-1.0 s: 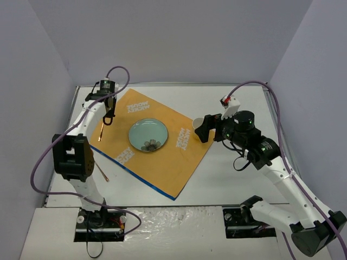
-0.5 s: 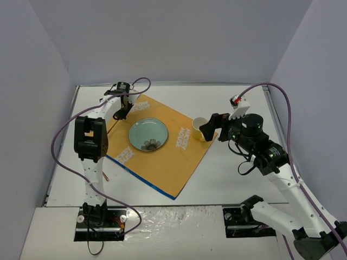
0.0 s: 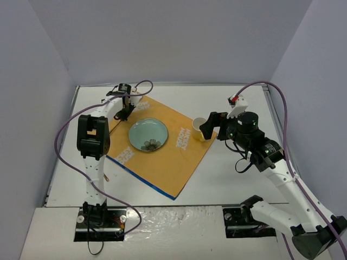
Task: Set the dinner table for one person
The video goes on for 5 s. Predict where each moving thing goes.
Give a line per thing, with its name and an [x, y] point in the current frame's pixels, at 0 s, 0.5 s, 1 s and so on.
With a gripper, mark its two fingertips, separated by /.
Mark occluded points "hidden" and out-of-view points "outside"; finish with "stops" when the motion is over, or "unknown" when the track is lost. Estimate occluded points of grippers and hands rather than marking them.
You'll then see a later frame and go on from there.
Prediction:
copper spoon: [96, 165] [96, 165] [96, 165] [96, 165] [96, 165] [98, 164] [107, 154] [140, 149] [171, 156] [177, 159] [179, 157]
robot's left gripper: [124, 120]/[124, 120] [118, 116]/[124, 120] [89, 124]/[109, 121] [87, 165]/[101, 155] [90, 165]/[96, 160] [94, 160]/[95, 159] [91, 158]/[91, 158] [145, 138]/[145, 138] [179, 155]/[179, 155] [182, 155]/[182, 155] [182, 152]/[182, 152]
robot's right gripper: [201, 127]/[219, 125] [201, 127]/[219, 124] [204, 128]/[223, 123] [205, 135]/[223, 128] [207, 137]/[225, 130] [207, 138]/[225, 131] [208, 137]/[226, 130] [212, 129]/[232, 123] [221, 126]/[242, 120] stops

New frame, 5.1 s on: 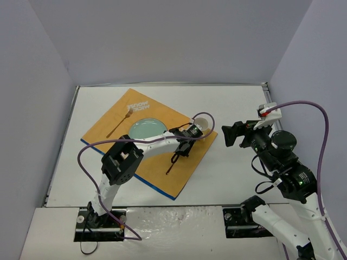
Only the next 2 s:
robot's left gripper: [182, 152]/[182, 152] [176, 148]/[183, 151] [132, 125]/[153, 127] [71, 149]/[96, 145] [53, 167]/[78, 160]
robot's right gripper: [223, 126]/[244, 121] [225, 126]/[246, 121] [242, 124]/[267, 122] [262, 129]/[288, 132] [267, 138]/[291, 144]

